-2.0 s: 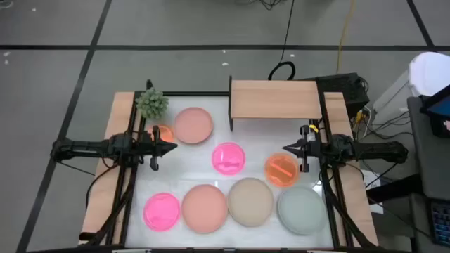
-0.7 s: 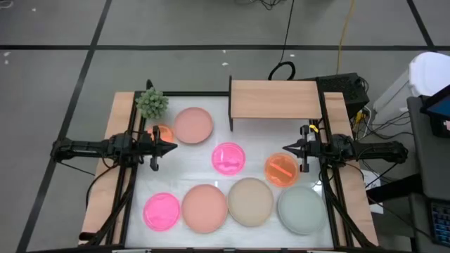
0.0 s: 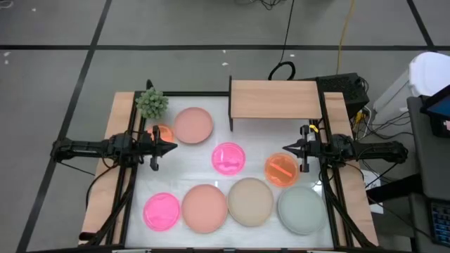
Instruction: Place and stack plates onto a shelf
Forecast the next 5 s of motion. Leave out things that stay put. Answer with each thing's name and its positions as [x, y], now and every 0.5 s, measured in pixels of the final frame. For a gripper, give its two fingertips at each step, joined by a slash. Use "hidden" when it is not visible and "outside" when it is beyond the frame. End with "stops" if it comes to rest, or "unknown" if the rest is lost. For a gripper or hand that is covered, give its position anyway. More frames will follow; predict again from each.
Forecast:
robot's left gripper: [178, 146]/[178, 146] [178, 146]/[178, 146] [178, 146]/[178, 146] [178, 146]/[178, 146] [178, 146]/[178, 146] [178, 146]/[178, 146] [178, 146]/[178, 146] [174, 141]/[174, 142] [179, 135]/[179, 135] [200, 153]/[200, 153] [205, 166]/[205, 166]
robot's right gripper: [283, 147]/[283, 147] [283, 147]/[283, 147] [283, 147]/[283, 147] [284, 145]/[284, 145] [282, 137]/[282, 137] [287, 118]/[287, 118] [274, 128]/[274, 128] [266, 145]/[266, 145] [264, 158]/[264, 158] [262, 168]/[262, 168] [263, 173]/[263, 173]

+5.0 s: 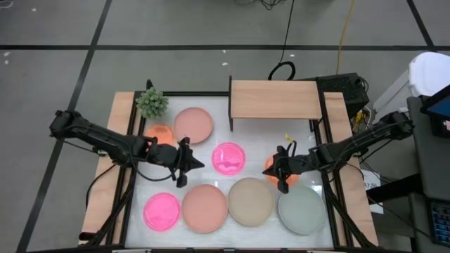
beige plate: [250, 202] [250, 202] [250, 202] [250, 202] [250, 202] [251, 200] [252, 198] [252, 186] [253, 170] [255, 150] [260, 132]
robot's left gripper: [205, 166]/[205, 166] [216, 180]/[216, 180] [217, 177]/[217, 177] [217, 175]/[217, 176] [218, 174]/[218, 174] [218, 173]/[218, 173] [218, 173]/[218, 173] [219, 166]/[219, 166] [220, 153]/[220, 153] [216, 141]/[216, 141] [216, 139]/[216, 139]
robot's right gripper: [263, 173]/[263, 173] [268, 191]/[268, 191] [270, 207]/[270, 207] [270, 221]/[268, 213] [272, 223]/[267, 216] [269, 218]/[268, 217] [267, 215]/[267, 215] [266, 211]/[265, 211] [264, 190]/[264, 190] [262, 169]/[262, 169] [265, 153]/[265, 153]

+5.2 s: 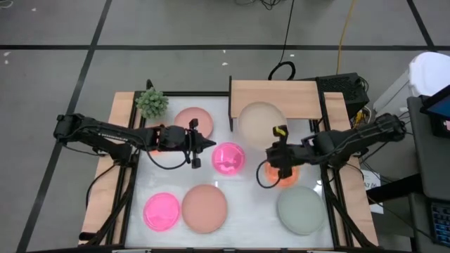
beige plate: [262, 125] [267, 103] [276, 99] [285, 95] [294, 91] [295, 91] [297, 92] [299, 91] [298, 91] stops
robot's right gripper: [266, 148]/[266, 148] [270, 126]/[270, 126] [274, 114]/[274, 114] [279, 110]/[279, 110] [285, 108]/[285, 108] [286, 109]/[286, 108] [287, 110]/[287, 110] [288, 109]/[288, 108] [290, 107]/[291, 105] [290, 110]/[292, 107] [292, 113]/[293, 111]

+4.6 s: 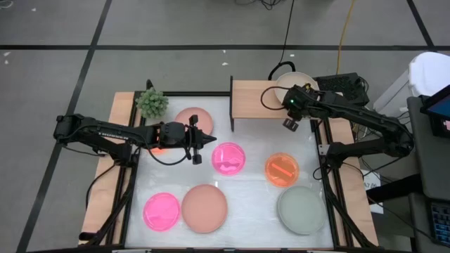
robot's left gripper: [217, 139]/[217, 139] [217, 139]/[217, 139] [217, 139]/[217, 139] [216, 139]/[216, 140] [212, 150]/[212, 154] [213, 165]/[211, 169] [217, 164]/[215, 167] [213, 163]/[211, 166] [216, 162]/[213, 165] stops
robot's right gripper: [290, 111]/[292, 107] [292, 113]/[293, 111] [290, 115]/[293, 111] [289, 115]/[295, 107] [280, 135]/[284, 126] [274, 153]/[274, 142] stops

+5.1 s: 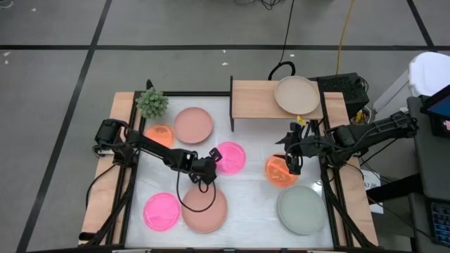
translucent pink plate: [229, 157] [241, 157] [253, 154] [260, 130] [261, 106] [259, 97] [256, 96] [254, 96] [254, 96] [253, 97] [254, 100]
robot's left gripper: [216, 166]/[216, 166] [226, 169]/[226, 169] [237, 164]/[237, 164] [244, 141]/[244, 142] [250, 117]/[250, 117] [250, 110]/[250, 111] [248, 109]/[248, 110] [247, 109]/[247, 110] [247, 110]/[247, 111] [247, 108]/[247, 110] [249, 108]/[248, 114]
robot's right gripper: [274, 155]/[274, 145] [276, 157]/[277, 147] [281, 160]/[281, 156] [284, 161]/[284, 161] stops

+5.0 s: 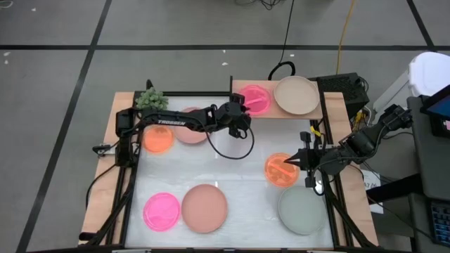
robot's left gripper: [249, 108]/[248, 114] [248, 106]/[247, 112] [243, 114]/[244, 120] [229, 146]/[229, 152] [217, 170]/[217, 177] [219, 182]/[218, 188] [220, 183]/[219, 189] [221, 180]/[220, 186] [222, 176]/[221, 183] stops
robot's right gripper: [284, 161]/[284, 161] [284, 161]/[284, 161] [285, 160]/[285, 160] [284, 165]/[284, 165] [280, 173]/[280, 173] [296, 208]/[296, 208] [307, 230]/[307, 228] [302, 241]/[301, 234] [302, 238]/[301, 234] [302, 237]/[302, 237] [301, 234]/[301, 234]

